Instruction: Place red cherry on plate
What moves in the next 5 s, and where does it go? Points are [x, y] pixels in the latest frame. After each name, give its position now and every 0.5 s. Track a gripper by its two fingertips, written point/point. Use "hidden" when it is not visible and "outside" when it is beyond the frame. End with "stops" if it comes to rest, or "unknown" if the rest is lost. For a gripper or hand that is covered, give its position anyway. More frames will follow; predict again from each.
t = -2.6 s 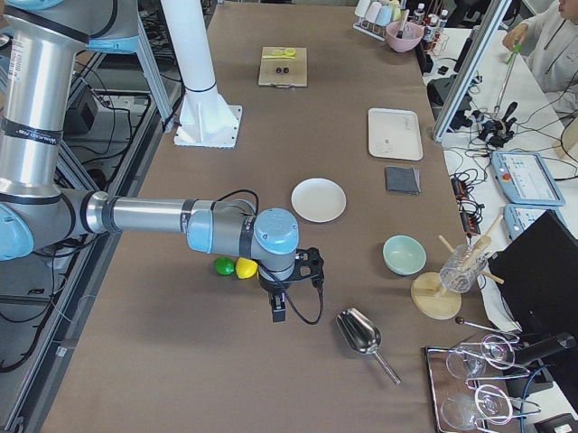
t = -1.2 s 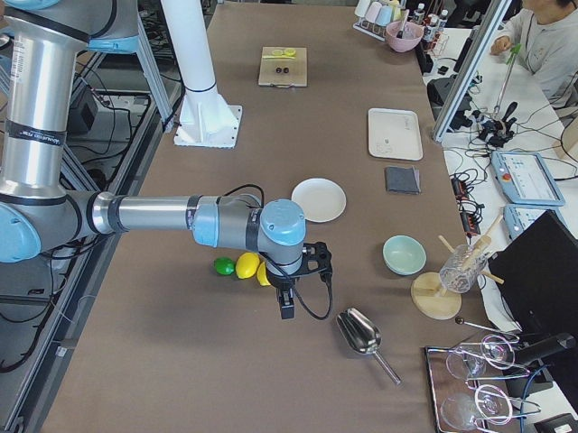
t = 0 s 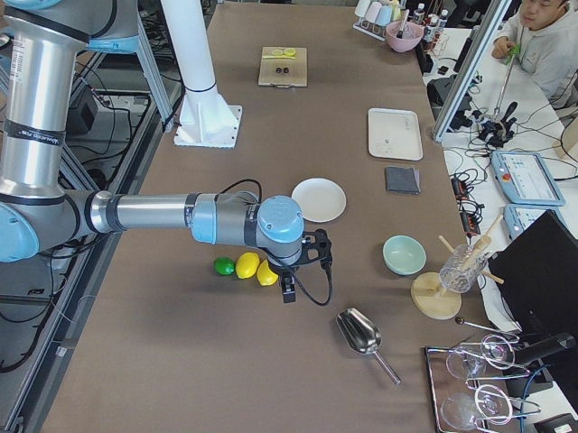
white round plate: [319, 200] [319, 200] [319, 200] [319, 200] [319, 197] [321, 188] [322, 180] [318, 164] [311, 146] [304, 127] [301, 125]
robot's left gripper: outside outside [306, 6]/[304, 9] [300, 24]/[299, 28] [298, 36]/[297, 40] [297, 37]/[297, 41] [294, 45]/[295, 50] [288, 57]/[289, 63] [286, 64]/[287, 69] stops
robot's right gripper: [283, 263]/[288, 295] [293, 233]/[300, 262] [306, 209]/[311, 234] [320, 211]/[323, 233] [321, 214]/[323, 233] [319, 220]/[320, 227] [324, 203]/[324, 205] [319, 166]/[319, 167] [309, 147]/[309, 148] [302, 141]/[302, 142] [300, 139]/[300, 140]

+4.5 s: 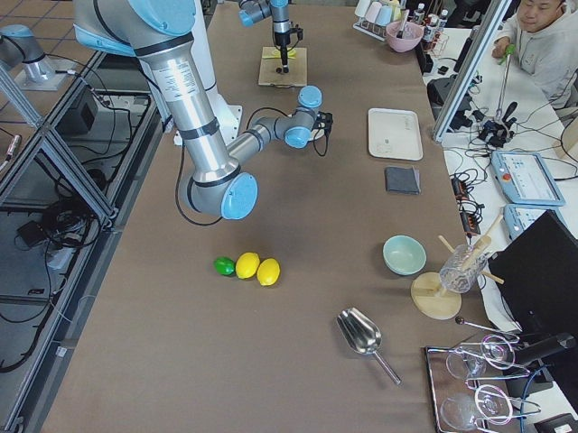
dark red cherry pair: [283, 70] [283, 70] [283, 70] [286, 78] [290, 87] [294, 97] [294, 112] [294, 124] stops
robot's left gripper: [287, 67]/[287, 71] [287, 68]/[287, 71] [287, 69]/[287, 70] [288, 70]/[288, 71] [294, 80]/[295, 80] [300, 95]/[301, 96] [302, 113]/[303, 114] [299, 119]/[300, 121] [304, 105]/[306, 113] [328, 57]/[325, 67] [342, 5]/[334, 14]
robot's right gripper: [302, 141]/[302, 142] [300, 139]/[300, 140] [300, 137]/[300, 141] [304, 127]/[303, 145] [316, 144]/[314, 164] [322, 178]/[323, 201] [317, 200]/[319, 223] [315, 203]/[317, 227] [320, 201]/[322, 226] [325, 221]/[330, 248] [329, 246]/[334, 275]

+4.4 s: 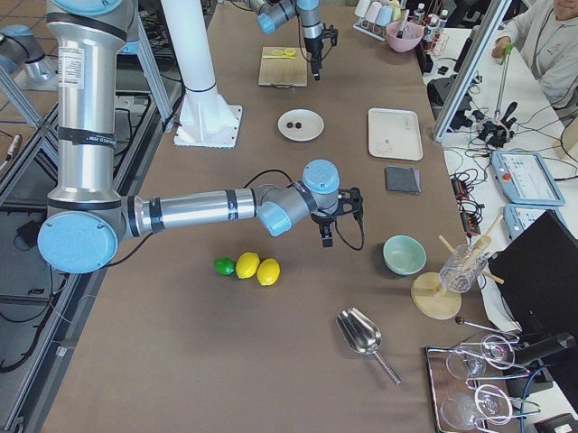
robot's left gripper: [321, 70]/[318, 80] [343, 16]/[335, 25] outside outside outside outside stops
robot's right gripper: [324, 215]/[327, 241] [328, 240]/[333, 269] [323, 263]/[328, 294] [311, 273]/[314, 305] [306, 270]/[309, 302] [301, 265]/[304, 297] stops

